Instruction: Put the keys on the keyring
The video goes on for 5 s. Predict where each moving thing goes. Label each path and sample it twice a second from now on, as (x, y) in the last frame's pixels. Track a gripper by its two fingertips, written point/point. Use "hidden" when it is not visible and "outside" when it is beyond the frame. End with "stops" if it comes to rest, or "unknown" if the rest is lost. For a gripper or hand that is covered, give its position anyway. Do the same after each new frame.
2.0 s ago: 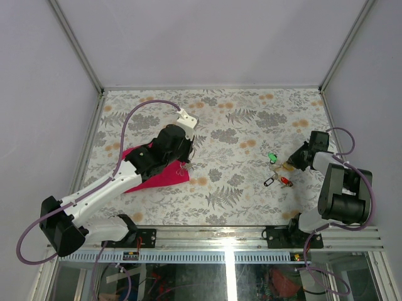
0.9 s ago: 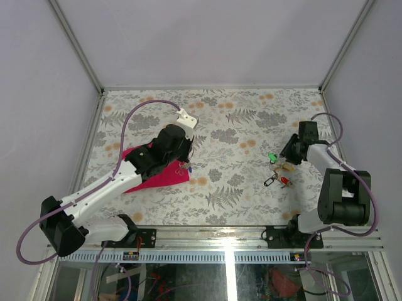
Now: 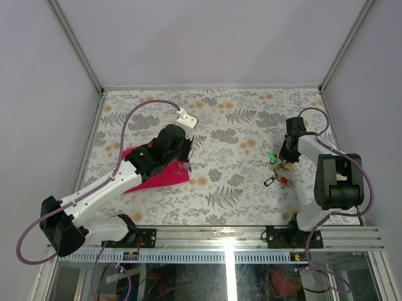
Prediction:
key with yellow tag: (285, 167) (286, 167) (289, 167) (289, 167) (289, 167) (289, 167) (288, 168) (282, 169) (259, 167) (237, 178) (237, 182)
large metal keyring with clips: (187, 159) (187, 159) (186, 158) (184, 156) (184, 156) (184, 156) (184, 156) (184, 156) (184, 156) (178, 154) (177, 154)
key with blue tag: (188, 168) (188, 168) (188, 167) (187, 166) (187, 166) (187, 166) (187, 166) (187, 166) (187, 166) (180, 163) (182, 164)
robot's left gripper: (190, 147)/(190, 147) (189, 147)/(190, 147) (187, 146)/(188, 147) (187, 145)/(187, 145) (187, 145)/(188, 145) (187, 145)/(188, 145) (187, 145)/(188, 146) (187, 145)/(188, 146) (187, 145)/(188, 145) (178, 142)/(179, 142) (178, 142)/(178, 142)
robot's right gripper: (283, 161)/(286, 162) (285, 162)/(285, 162) (289, 148)/(289, 148) (282, 159)/(288, 160) (279, 163)/(287, 164) (290, 162)/(299, 166) (289, 162)/(295, 166) (285, 163)/(285, 163) (261, 157)/(261, 157) (228, 173)/(228, 173) (230, 174)/(230, 174)

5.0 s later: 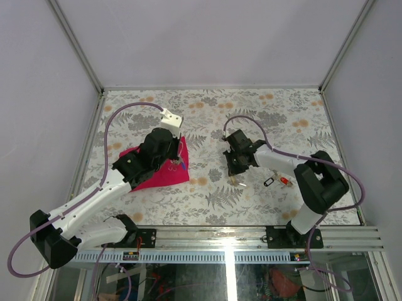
robot's right gripper: (230, 175)/(230, 175) (229, 168)/(235, 166) (229, 174)/(234, 171) (229, 178)/(233, 174) (231, 177)/(232, 177) (230, 174)/(231, 172) (224, 175)/(228, 171) (226, 179)/(229, 175) (227, 178)/(228, 176) (226, 173)/(230, 170) (225, 171)/(232, 170)

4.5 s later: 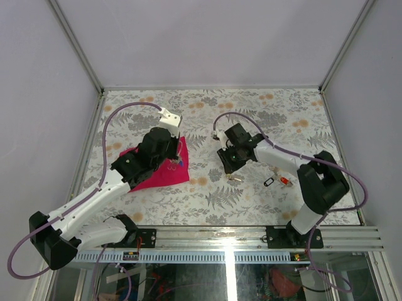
key with yellow tag: (233, 178) (233, 178) (233, 178) (230, 177) hidden hidden (233, 165) (224, 164) (218, 163) (210, 162) (205, 161)
large metal keyring with clips: (177, 153) (176, 153) (176, 152) (176, 152) (176, 152) (176, 152) (178, 152) (188, 157) (194, 161) (197, 163) (197, 164)
key with blue tag: (180, 163) (180, 163) (180, 162) (180, 162) (180, 162) (180, 162) (182, 162) (192, 167) (198, 173) stops
robot's left gripper: (177, 141)/(178, 141) (176, 141)/(177, 141) (176, 141)/(177, 141) (177, 141)/(177, 141) (177, 141)/(177, 141) (177, 141)/(178, 141) (178, 142)/(178, 142) (190, 147)/(191, 148) (199, 155)/(199, 156) stops
robot's right gripper: (226, 172)/(231, 169) (225, 171)/(232, 170) (225, 175)/(232, 174) (226, 176)/(231, 175) (229, 175)/(229, 175) (229, 171)/(229, 171) (234, 162)/(234, 162) (226, 160)/(226, 160) (220, 157)/(220, 157) (211, 161)/(211, 161) (206, 157)/(206, 157)

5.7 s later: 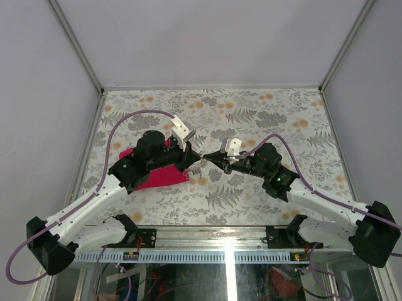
robot's right gripper: (203, 156)/(203, 156) (204, 155)/(204, 155) (204, 154)/(204, 154) (205, 152)/(205, 152) (206, 148)/(206, 148) (206, 148)/(206, 148) (208, 145)/(212, 139) (217, 162)/(224, 150) (216, 175)/(222, 163) (208, 169)/(213, 161) (205, 161)/(208, 156)

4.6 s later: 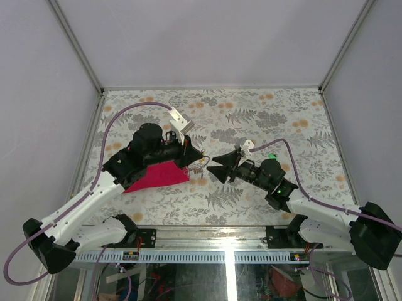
key with yellow tag: (202, 157) (202, 157) (202, 157) (201, 160) (203, 162) (204, 165) (203, 168) (206, 169) (215, 169) (224, 168) (224, 162)
large metal keyring with clips: (199, 163) (198, 163) (198, 164) (196, 163) (198, 160) (200, 157) (199, 156) (203, 157) (211, 157) (216, 155) (210, 147)
key with blue tag: (201, 174) (200, 176) (200, 177) (200, 177) (202, 173) (205, 173) (204, 173) (205, 172) (210, 171) (217, 169) (217, 162)
robot's left gripper: (203, 154)/(203, 155) (202, 155)/(203, 156) (203, 155)/(203, 155) (202, 151)/(205, 154) (197, 150)/(203, 155) (198, 154)/(198, 155) (195, 153)/(196, 154) (200, 151)/(200, 152) (221, 162)/(222, 162) (215, 150)/(215, 150) (206, 135)/(209, 136)
robot's right gripper: (207, 167)/(212, 158) (205, 160)/(208, 156) (204, 158)/(204, 158) (203, 158)/(203, 158) (204, 157)/(204, 157) (207, 155)/(207, 155) (218, 162)/(223, 156) (231, 165)/(246, 153) (240, 165)/(260, 156) (239, 167)/(259, 160) (239, 170)/(260, 164)

